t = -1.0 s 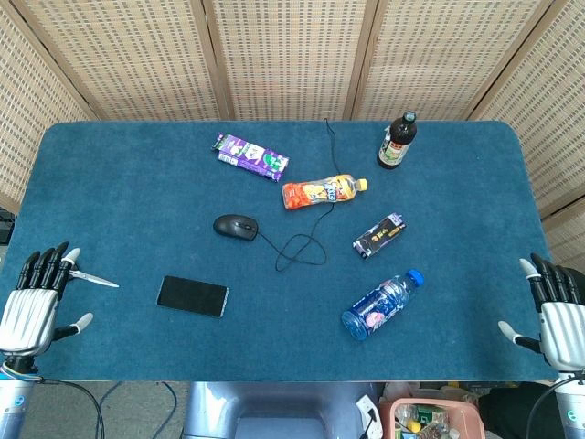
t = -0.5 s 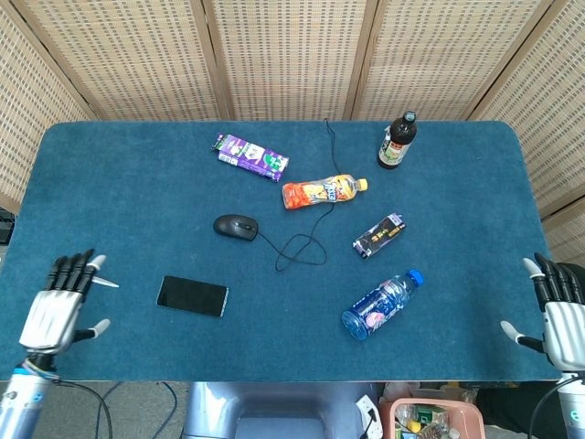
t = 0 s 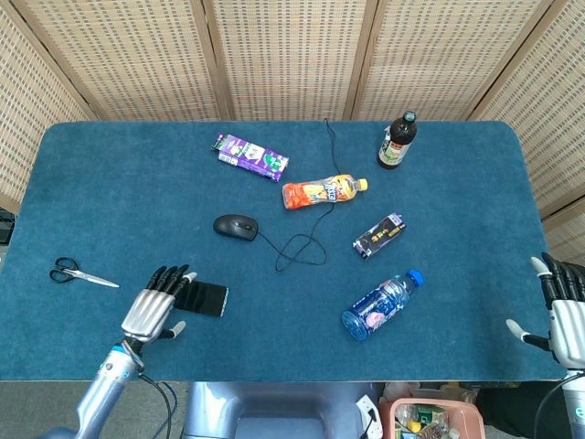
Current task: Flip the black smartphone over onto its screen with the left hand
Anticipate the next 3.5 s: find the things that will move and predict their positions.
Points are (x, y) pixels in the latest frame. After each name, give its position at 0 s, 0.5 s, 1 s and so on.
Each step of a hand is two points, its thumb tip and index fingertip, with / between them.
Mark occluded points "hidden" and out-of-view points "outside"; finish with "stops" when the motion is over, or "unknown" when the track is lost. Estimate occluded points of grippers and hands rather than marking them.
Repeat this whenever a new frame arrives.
black smartphone with light blue back: (193, 296) (193, 296) (193, 296) (194, 293) (193, 282) (196, 265) (203, 254) (203, 254)
left robot hand: (183, 323)/(195, 273) (190, 318)/(202, 276) (192, 314)/(203, 277) (193, 310)/(203, 279) (191, 295)/(199, 274) (188, 271)/(197, 252) (183, 262)/(193, 219) (174, 262)/(178, 202)

